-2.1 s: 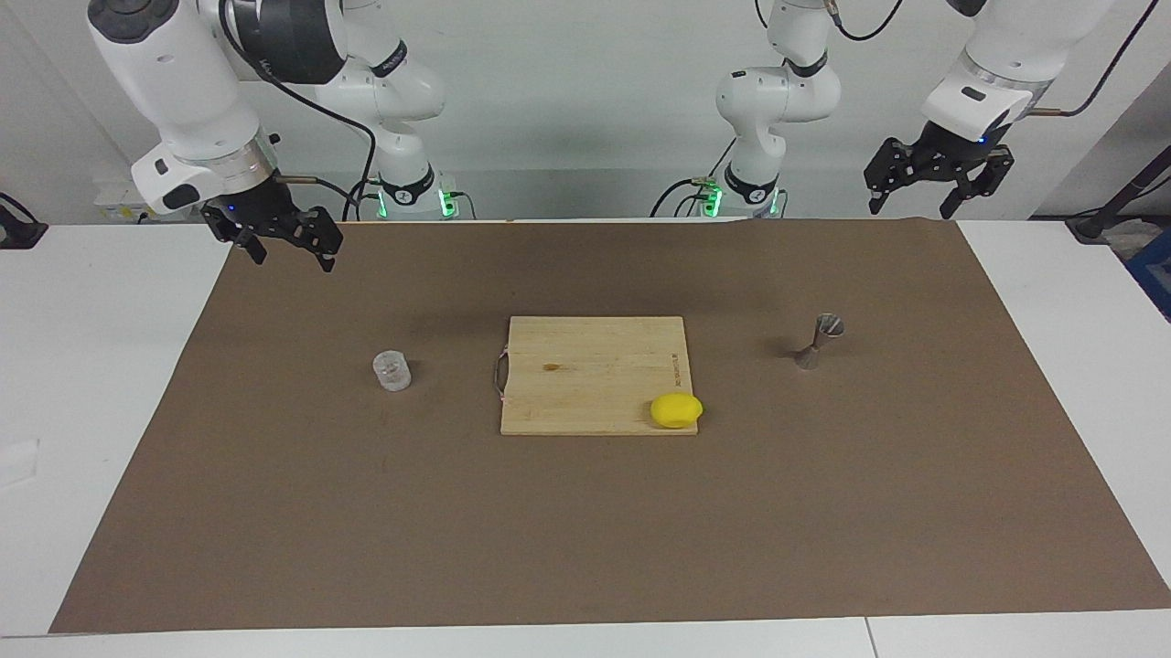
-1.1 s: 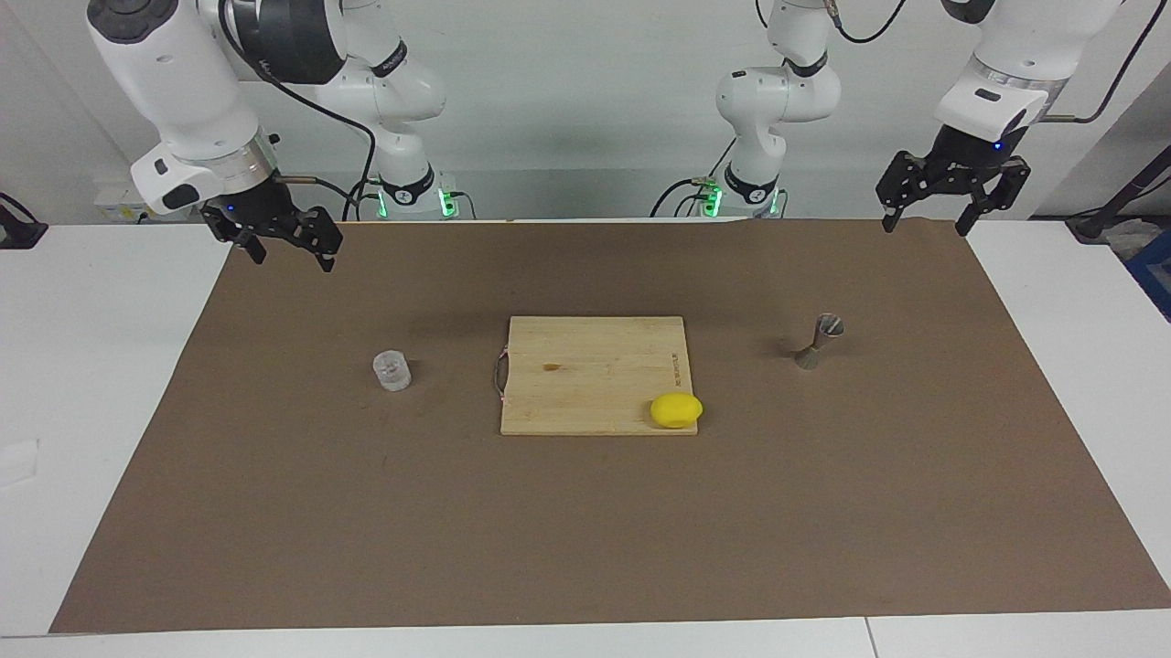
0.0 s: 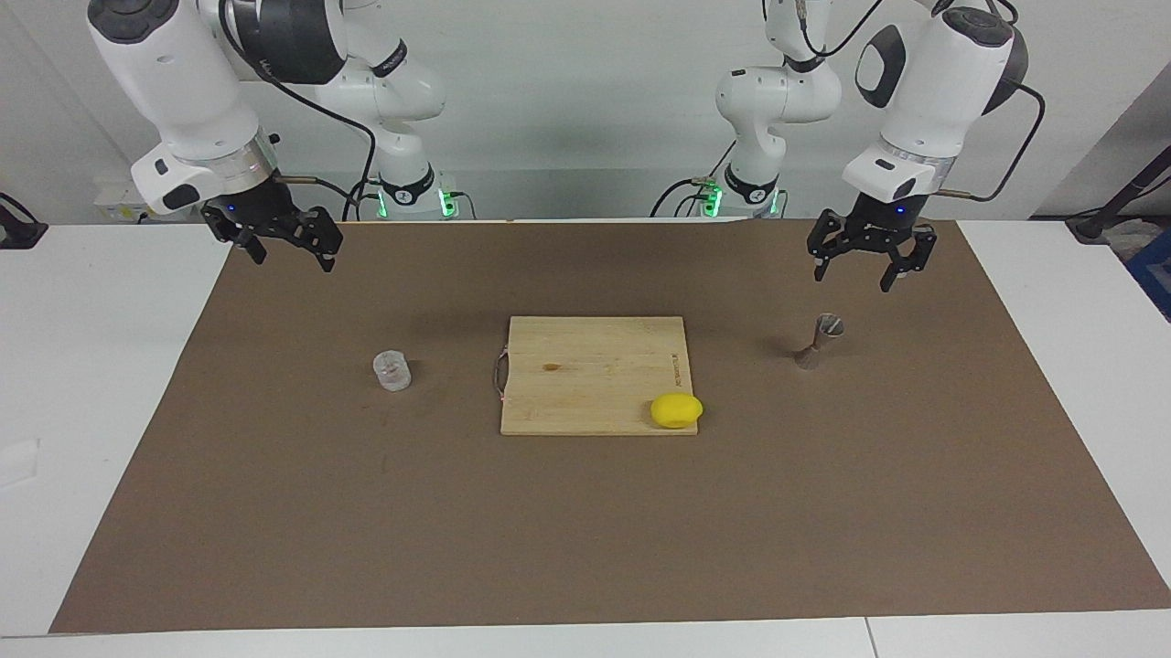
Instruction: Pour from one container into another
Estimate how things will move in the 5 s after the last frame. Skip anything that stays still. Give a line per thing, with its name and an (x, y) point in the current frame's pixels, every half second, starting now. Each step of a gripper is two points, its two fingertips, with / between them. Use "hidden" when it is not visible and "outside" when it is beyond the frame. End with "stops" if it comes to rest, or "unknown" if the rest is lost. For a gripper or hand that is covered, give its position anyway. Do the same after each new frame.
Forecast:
robot's left gripper: (822, 277)/(883, 286) (845, 258)/(897, 291) (846, 290)/(885, 336) (847, 305)/(873, 351) (836, 312)/(858, 357) (846, 305)/(869, 348) (835, 309)/(856, 350) (825, 309)/(844, 350) (822, 310)/(841, 349) stops

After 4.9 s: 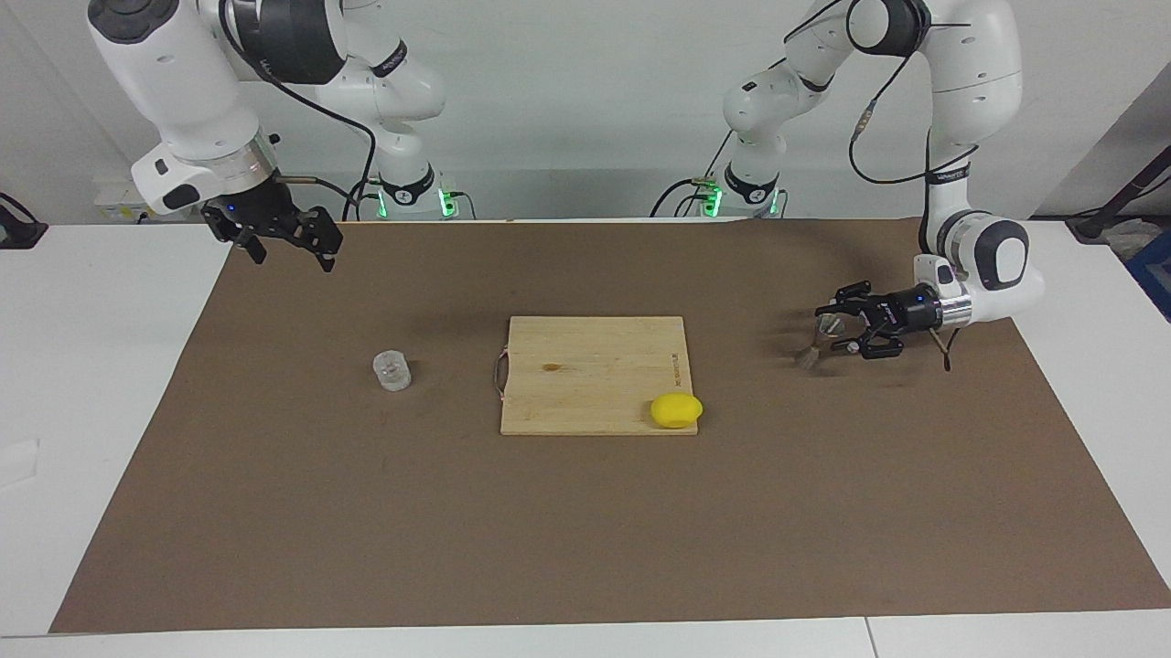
metal jigger: (818, 340) (817, 340) (807, 343) (774, 340) (730, 335) (670, 338) (608, 341) (566, 344) (560, 349) (562, 351) (571, 351)
robot's left gripper: (819, 315)/(835, 347) (819, 320)/(830, 343) (810, 319)/(821, 343) (780, 315)/(788, 338) (736, 304)/(741, 328) (678, 310)/(684, 335) (600, 316)/(609, 341) (548, 314)/(559, 338) (550, 328)/(562, 352) (554, 320)/(575, 360) (580, 327)/(605, 368)
robot's right gripper: (264, 259)/(328, 266) (264, 259)/(328, 266) (264, 259)/(328, 266) (263, 259)/(326, 266) (255, 258)/(317, 267) (250, 257)/(310, 271) (289, 261)/(324, 289) (328, 281)/(341, 320) (348, 320)/(347, 365) (360, 346)/(356, 388) (359, 343)/(360, 382)

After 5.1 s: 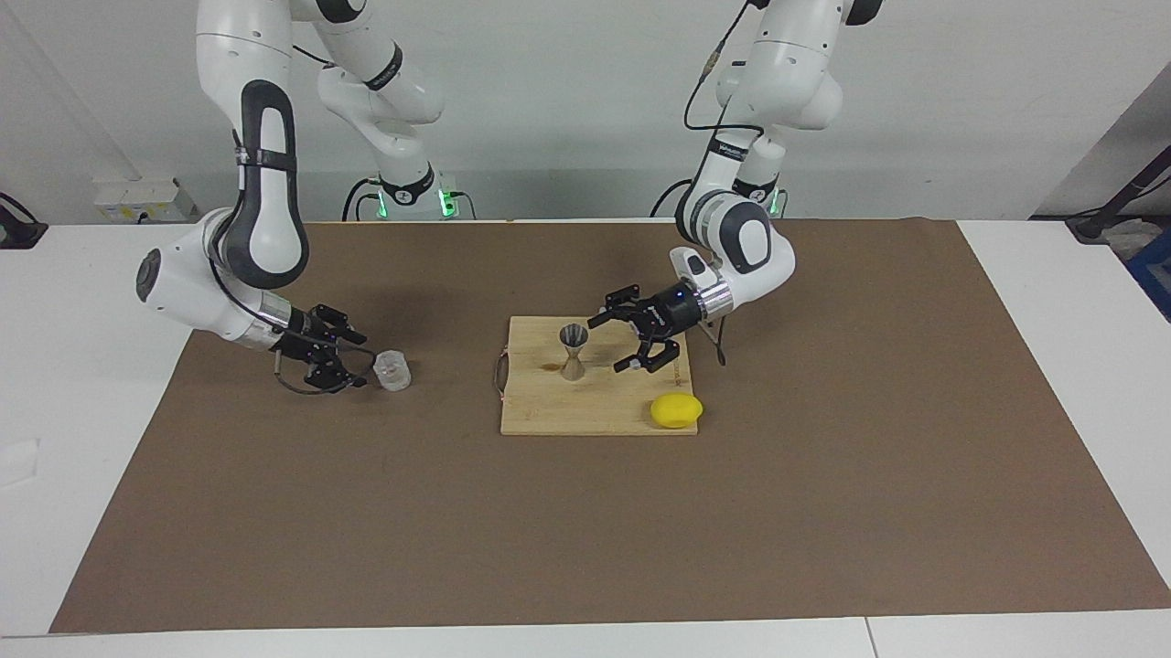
small clear cup: (392, 371) (392, 371) (392, 371) (393, 369) (393, 365) (441, 350) (481, 338) (519, 324) (527, 325) (532, 330) (541, 334)
robot's left gripper: (592, 329)/(617, 369) (651, 323)/(679, 360) (739, 321)/(765, 352) (842, 307)/(863, 340) (891, 289)/(920, 332) (907, 265)/(952, 309) (904, 210)/(957, 251) (953, 217)/(1022, 241) (941, 246)/(1013, 268) (898, 252)/(965, 264) (853, 244)/(919, 255)
robot's right gripper: (363, 343)/(363, 382) (378, 345)/(377, 385) (397, 351)/(396, 390) (400, 359)/(399, 383) (397, 359)/(395, 382) (448, 344)/(447, 367) (485, 336)/(484, 359) (520, 323)/(520, 347) (530, 320)/(533, 342) (534, 325)/(539, 345) (541, 330)/(550, 348)

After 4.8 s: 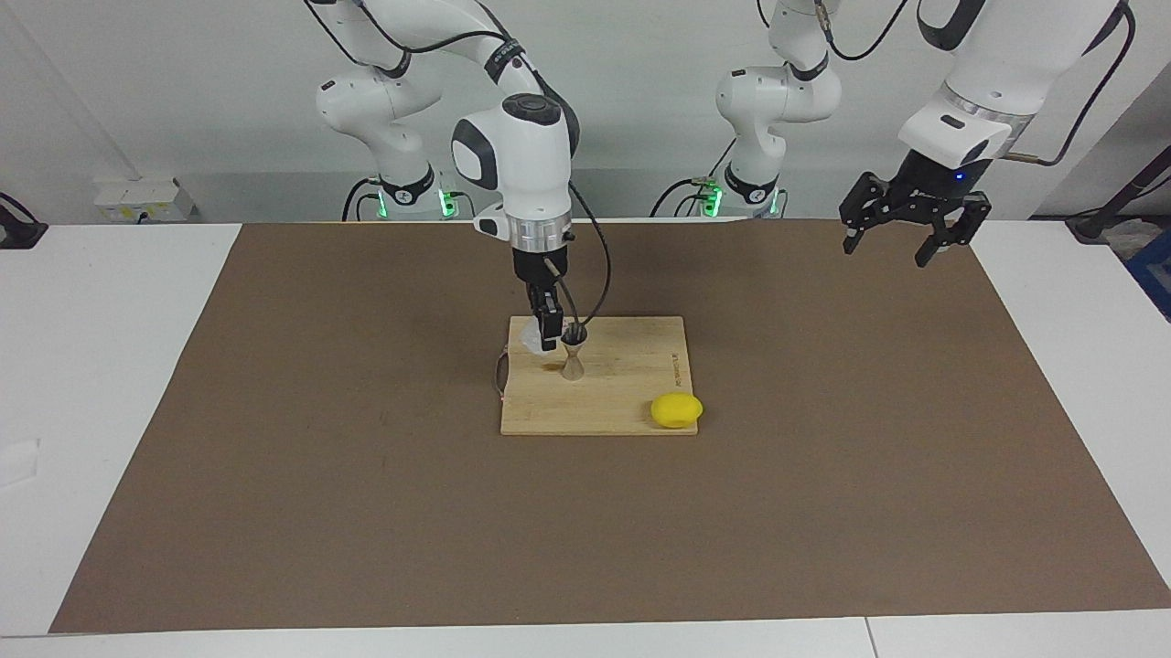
small clear cup: (542, 334) (540, 334) (542, 331) (544, 329) (545, 329) (546, 329) (551, 325) (545, 331) (539, 338) (505, 348) (447, 362)
robot's left gripper: (853, 248)/(919, 259) (868, 234)/(934, 244) (884, 234)/(950, 242) (880, 220)/(944, 228) (847, 206)/(912, 208) (852, 215)/(916, 212) (853, 215)/(917, 212) (860, 216)/(923, 212) (859, 227)/(923, 223) (862, 243)/(926, 239) (864, 261)/(928, 257)
robot's right gripper: (541, 330)/(548, 348) (538, 331)/(548, 348) (539, 330)/(552, 345) (540, 330)/(555, 344) (540, 331)/(556, 345) (541, 331)/(556, 345) (550, 326)/(562, 341) (545, 328)/(555, 345) (544, 331)/(552, 350) (509, 346)/(508, 369) (453, 359)/(451, 382)

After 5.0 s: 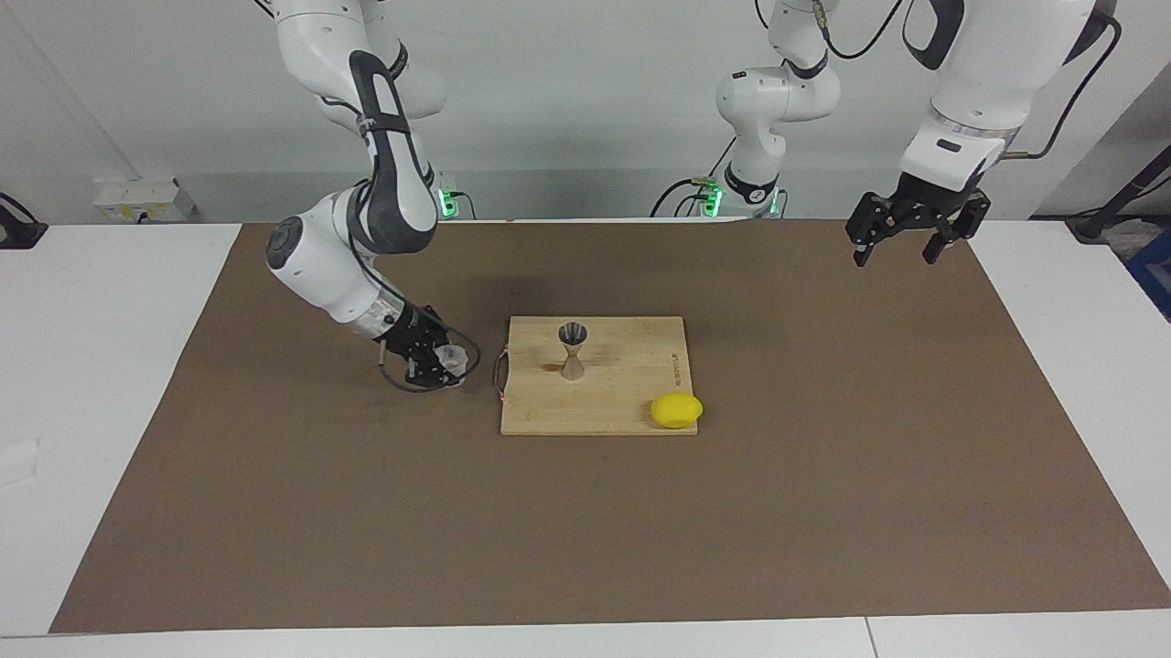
small clear cup: (450, 362) (412, 367) (401, 371) stops
robot's left gripper: (864, 260)/(928, 257) (860, 260)/(925, 258) (859, 260)/(923, 258) (861, 261)/(924, 258) (893, 258)/(957, 256) (883, 258)/(946, 257) (877, 258)/(941, 258) (872, 258)/(936, 259) stops
robot's right gripper: (458, 359)/(456, 381) (418, 360)/(415, 383) (411, 363)/(409, 385) (407, 348)/(404, 388) (363, 314)/(369, 350) (323, 298)/(363, 313) (274, 279)/(332, 288) (259, 272)/(319, 282) (257, 261)/(319, 266) stops

